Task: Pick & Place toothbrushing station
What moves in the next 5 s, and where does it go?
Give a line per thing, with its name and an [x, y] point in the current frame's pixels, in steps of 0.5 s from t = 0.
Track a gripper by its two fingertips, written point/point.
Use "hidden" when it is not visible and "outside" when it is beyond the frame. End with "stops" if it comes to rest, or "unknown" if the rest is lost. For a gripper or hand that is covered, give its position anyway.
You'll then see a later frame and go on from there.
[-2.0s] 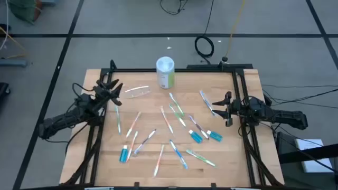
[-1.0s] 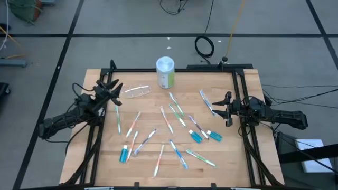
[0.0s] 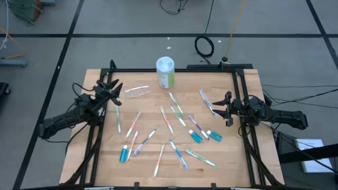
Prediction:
robot's left gripper: [120, 80]/[123, 84] [126, 88]/[129, 92] [122, 96]/[126, 100] [114, 107]/[119, 108] [117, 111]/[122, 112] [114, 116]/[119, 118] [117, 116]/[121, 118] [117, 115]/[122, 117] [114, 115]/[119, 118] [113, 120]/[118, 121] [123, 118]/[123, 118]

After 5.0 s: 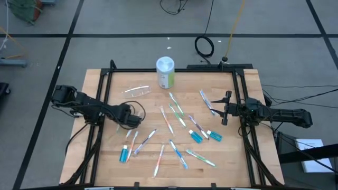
green and white toothbrush: [121, 117] [121, 91] [116, 79] [119, 80] [130, 81] stops
robot's left gripper: [123, 118]/[123, 118] [130, 98]/[131, 98] [117, 79]/[118, 79] [121, 78]/[121, 78] [129, 80]/[130, 80] [132, 82]/[135, 83] [125, 82]/[131, 84] [132, 105]/[136, 109] [119, 138]/[124, 141] [121, 143]/[126, 146] [120, 144]/[126, 146]

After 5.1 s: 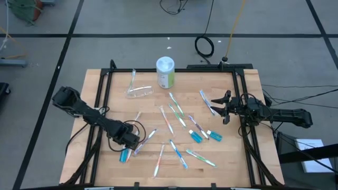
small blue mouthwash bottle: [124, 154] [120, 159] [122, 159] [129, 140] [137, 100] hidden hidden hidden hidden hidden [138, 91]
robot's left gripper: [120, 144]/[125, 147] [117, 151]/[124, 153] [118, 153]/[121, 154] [133, 140]/[135, 141] [135, 86]/[137, 88] [134, 78]/[137, 78] [137, 84]/[140, 84] [138, 85]/[141, 85] [137, 84]/[142, 85] [138, 83]/[145, 87] [139, 88]/[144, 93]

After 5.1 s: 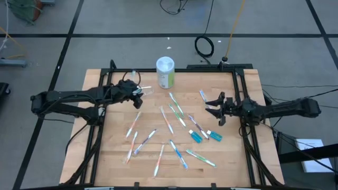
green and white toothbrush: [177, 115] [177, 115] [177, 115] [178, 115] hidden [159, 111] [153, 99] [148, 86] [144, 77] [143, 75] [142, 74]
robot's left gripper: [138, 89]/[143, 94] [139, 90]/[144, 96] [142, 96]/[146, 101] [142, 95]/[146, 101] [142, 95]/[146, 101] [144, 95]/[148, 101] [142, 90]/[145, 96] [132, 83]/[136, 89] stops
robot's right gripper: [205, 109]/[205, 104] [177, 118]/[178, 113] [163, 120]/[165, 115] [171, 111]/[174, 107] [175, 112]/[176, 110] [156, 110]/[156, 110] [150, 93]/[150, 93] [143, 84]/[143, 84] [144, 71]/[144, 71] [141, 71]/[141, 71] [141, 69]/[141, 69]

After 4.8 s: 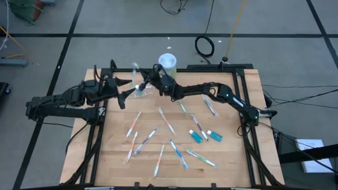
green and white toothbrush: [141, 72] [143, 76] [143, 79] stops
orange and white toothbrush: [134, 124] [134, 124] [134, 124] [134, 124] [134, 124] [134, 124] [134, 124] [133, 121] [129, 103] [126, 86] [125, 77]
robot's left gripper: [132, 81]/[136, 88] [132, 81]/[136, 89] [132, 82]/[136, 90] [132, 84]/[135, 91] [131, 98]/[133, 104] [126, 114]/[129, 119] [132, 114]/[137, 119] [134, 115]/[137, 119] [141, 102]/[141, 103] [122, 74]/[123, 74] [124, 76]/[124, 76]
robot's right gripper: [140, 68]/[140, 68] [141, 74]/[141, 74] [145, 80]/[145, 80] [146, 83]/[148, 80] [161, 92]/[163, 87] [181, 99]/[184, 95] [186, 93]/[190, 89] [192, 91]/[196, 87] stops

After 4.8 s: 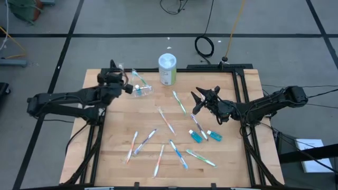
orange and white toothbrush: [124, 75] [126, 78] [129, 81] stops
blue and white toothbrush: [208, 103] [208, 103] [208, 103] [208, 103] [208, 103] [208, 103] [208, 103] [208, 103] [199, 100] [189, 103] [176, 107]
robot's left gripper: [122, 73]/[123, 73] [126, 81]/[126, 81] [128, 85]/[128, 85] [129, 88]/[130, 88] [131, 89]/[132, 90] [132, 88]/[135, 90] [134, 87]/[137, 90] [134, 88]/[137, 90] [136, 89]/[139, 91] [154, 95]/[156, 99] [170, 104]/[170, 109]
robot's right gripper: [192, 91]/[196, 87] [192, 91]/[196, 87] [192, 91]/[196, 87] [192, 91]/[196, 87] [192, 92]/[196, 87] [195, 94]/[200, 88] [202, 96]/[208, 92] [203, 101]/[207, 97] [198, 96]/[198, 96] [187, 100]/[187, 100] [176, 105]/[176, 105]

